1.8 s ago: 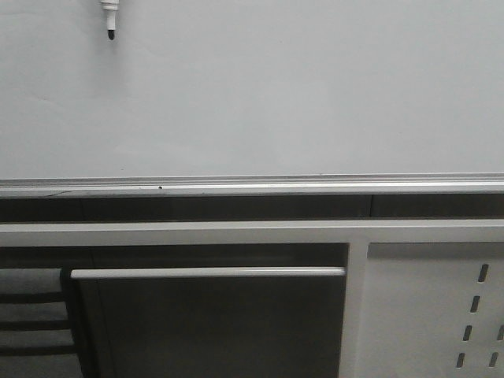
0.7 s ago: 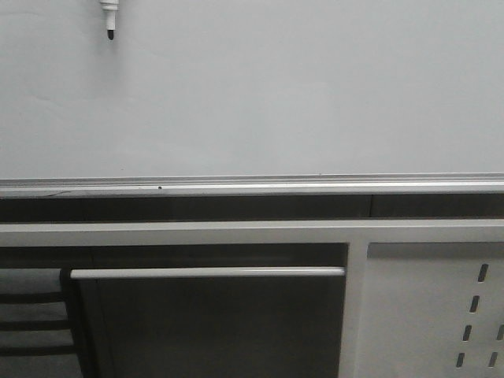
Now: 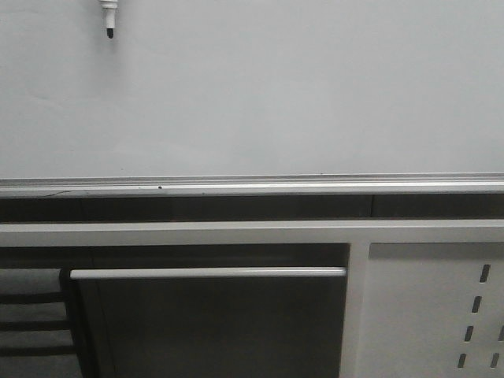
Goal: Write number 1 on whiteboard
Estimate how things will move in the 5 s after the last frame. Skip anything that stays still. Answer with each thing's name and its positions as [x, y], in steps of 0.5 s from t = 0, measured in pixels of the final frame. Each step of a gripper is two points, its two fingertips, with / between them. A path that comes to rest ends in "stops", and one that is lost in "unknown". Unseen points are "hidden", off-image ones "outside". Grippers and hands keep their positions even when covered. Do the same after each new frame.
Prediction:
white marker with red magnet: [110, 14] [110, 14] [110, 14] [110, 14] [110, 14] [110, 14] [113, 15] [124, 13] [208, 29] [345, 78] [373, 105]
black robot gripper: outside outside outside outside outside outside outside outside outside [373, 55]/[358, 29] [400, 96]/[390, 51]

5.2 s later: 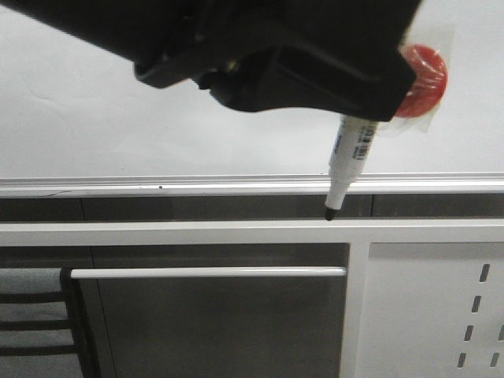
white marker with red magnet: [374, 106] [369, 121] [398, 28] hidden hidden hidden [290, 7] [302, 16] [294, 7] hidden [252, 38]
black robot gripper: [401, 97]/[391, 52] [416, 98]/[398, 59] outside outside outside outside outside outside outside outside outside

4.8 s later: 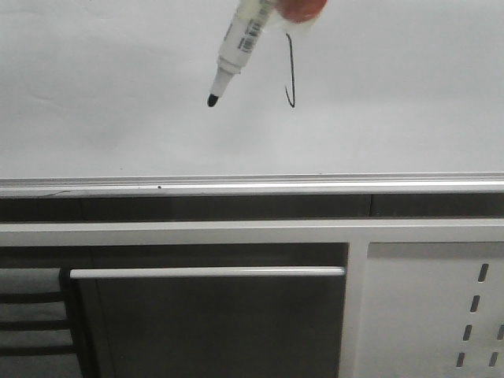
white marker with red magnet: [252, 35] [252, 44] [253, 46] [255, 48] [169, 44] [159, 61] [230, 89] [239, 92] [239, 92] [239, 93] [235, 90]
black robot gripper: outside outside [310, 9]/[287, 0] [310, 11]/[289, 0] [212, 8]/[193, 0] [197, 27]/[179, 17] [274, 57]/[254, 41] [285, 60]/[264, 44] [284, 62]/[263, 46] [283, 65]/[263, 48] [276, 65]/[258, 47]

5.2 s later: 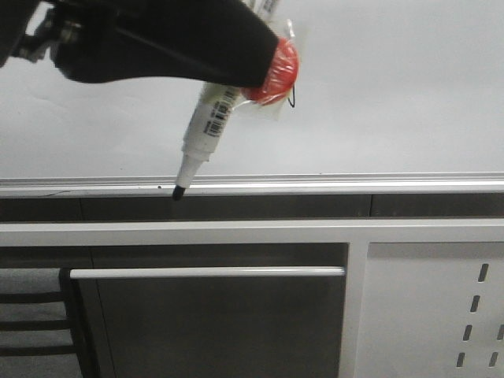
white marker with red magnet: [230, 85] [191, 69] [75, 18] [82, 23] [77, 17] [103, 24] stops
black robot gripper: [269, 63]/[252, 46] [225, 41]/[209, 28] outside outside outside outside outside outside outside outside outside

